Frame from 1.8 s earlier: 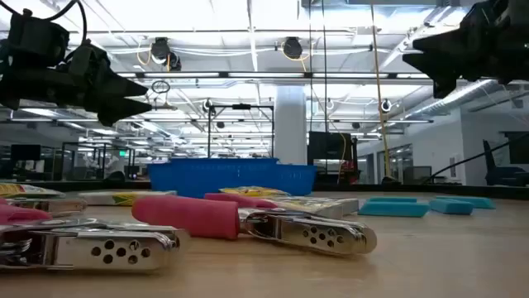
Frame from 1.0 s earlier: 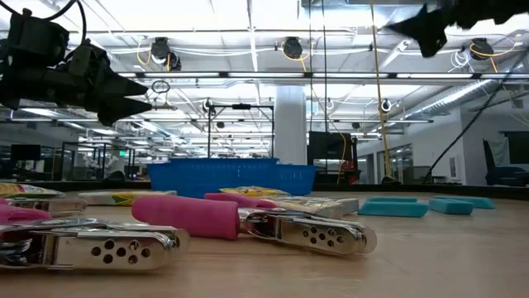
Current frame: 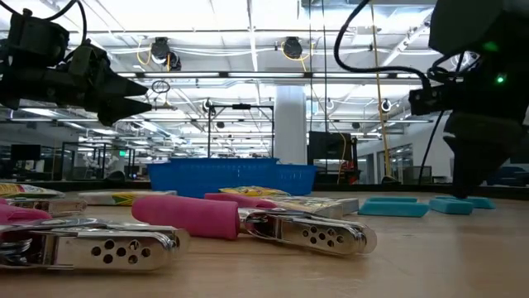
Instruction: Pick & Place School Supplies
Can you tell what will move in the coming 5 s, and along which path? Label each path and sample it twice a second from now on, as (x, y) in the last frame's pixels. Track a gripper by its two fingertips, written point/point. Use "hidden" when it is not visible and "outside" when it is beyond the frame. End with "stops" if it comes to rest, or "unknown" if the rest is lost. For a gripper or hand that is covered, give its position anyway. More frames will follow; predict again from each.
teal eraser: (465, 202) (465, 202) (465, 202) (465, 202) (465, 202) (465, 202) (461, 202) (451, 201) (441, 201) (395, 185) (344, 156)
robot's right gripper: (454, 176)/(459, 166) (481, 205)/(485, 197) (481, 205)/(485, 199) (483, 205)/(486, 199) (482, 205)/(486, 199) (482, 204)/(485, 199) (482, 203)/(485, 199) (474, 199)/(476, 196) (436, 187)/(438, 185) (393, 173)/(396, 172) (328, 134)/(331, 135)

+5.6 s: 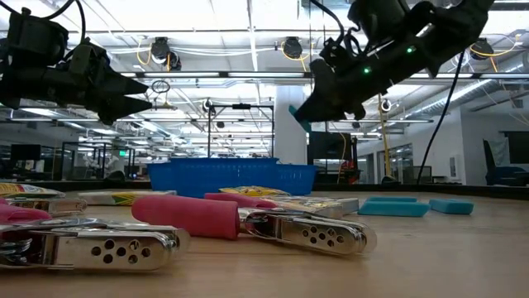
teal eraser: (300, 118) (293, 127) (286, 145) (279, 161) (276, 159) hidden hidden hidden hidden hidden hidden
teal eraser: (450, 206) (450, 206) (450, 206) (450, 206) (450, 206) (450, 206) (450, 206) (450, 206) (445, 205) (416, 197) (391, 199)
robot's right gripper: (305, 110)/(309, 112) (298, 112)/(302, 114) (289, 137)/(293, 138) (285, 149)/(290, 151) (284, 148)/(289, 150) (282, 135)/(290, 137) (322, 108)/(323, 111) (414, 126)/(406, 133) (473, 181)/(453, 180) (424, 174)/(410, 173) (399, 182)/(386, 178)

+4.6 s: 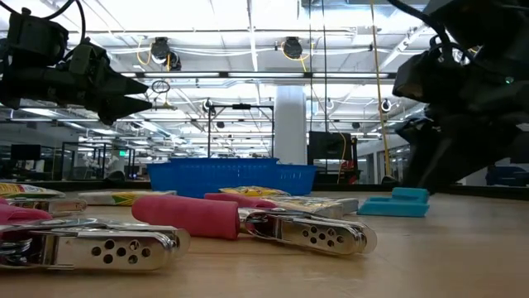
teal eraser: (410, 195) (387, 199) (388, 200) (388, 200) (387, 199) (386, 195) (384, 195) (378, 194) (360, 174) (325, 124) (299, 97)
robot's right gripper: (415, 173)/(402, 172) (398, 180)/(386, 176) (396, 180)/(387, 176) (384, 162)/(375, 159) (395, 181)/(390, 177) (405, 191)/(398, 188) (403, 191)/(399, 189) (400, 189)/(397, 188) (385, 178)/(383, 178) (338, 124)/(337, 125) (309, 99)/(310, 100)

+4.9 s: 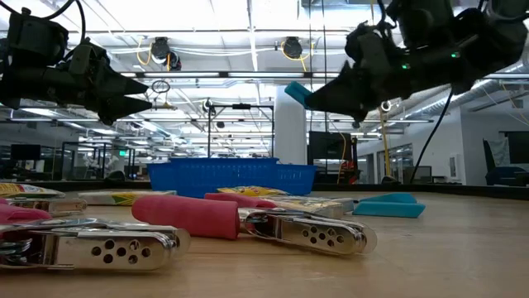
teal eraser: (301, 95) (293, 102) (288, 106) hidden hidden hidden hidden hidden hidden hidden hidden
robot's right gripper: (312, 97)/(313, 99) (302, 108)/(303, 109) (294, 108)/(295, 109) (293, 153)/(295, 153) (293, 155)/(295, 155) (292, 154)/(294, 155) (282, 143)/(287, 144) (311, 140)/(312, 141) (375, 162)/(383, 167) (383, 190)/(391, 195) (396, 200)/(400, 201)

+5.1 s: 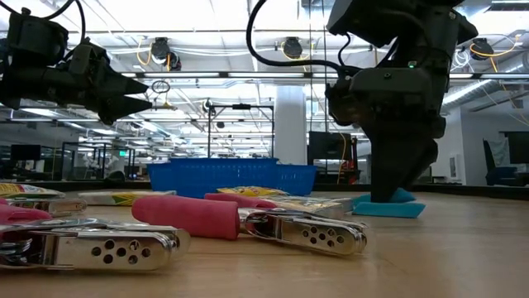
teal eraser: (383, 199) (392, 193) (379, 167) (377, 185) (351, 192) (334, 187) (312, 162) (289, 132) (283, 143) (279, 151) hidden
robot's right gripper: (395, 200)/(398, 201) (392, 179)/(393, 180) (380, 157)/(381, 159) (379, 173)/(380, 174) (354, 179)/(356, 180) (333, 172)/(336, 174) (319, 159)/(322, 160) (295, 124)/(298, 126) (289, 118)/(292, 120) (286, 147)/(290, 148) (285, 148)/(289, 149)

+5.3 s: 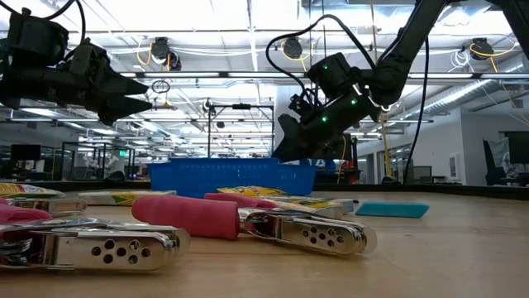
teal eraser: (393, 209) (393, 209) (393, 209) (393, 209) (393, 209) (393, 209) (392, 209) (394, 209) (366, 171) (319, 122) (293, 121)
robot's right gripper: (285, 148)/(290, 149) (272, 132)/(279, 137) (257, 97)/(255, 107) (353, 149)/(348, 148) (398, 165)/(389, 166) (402, 178)/(389, 178) (408, 200)/(396, 196) (409, 203)/(401, 199) (398, 148)/(391, 149) (323, 112)/(323, 115) (302, 115)/(305, 117)

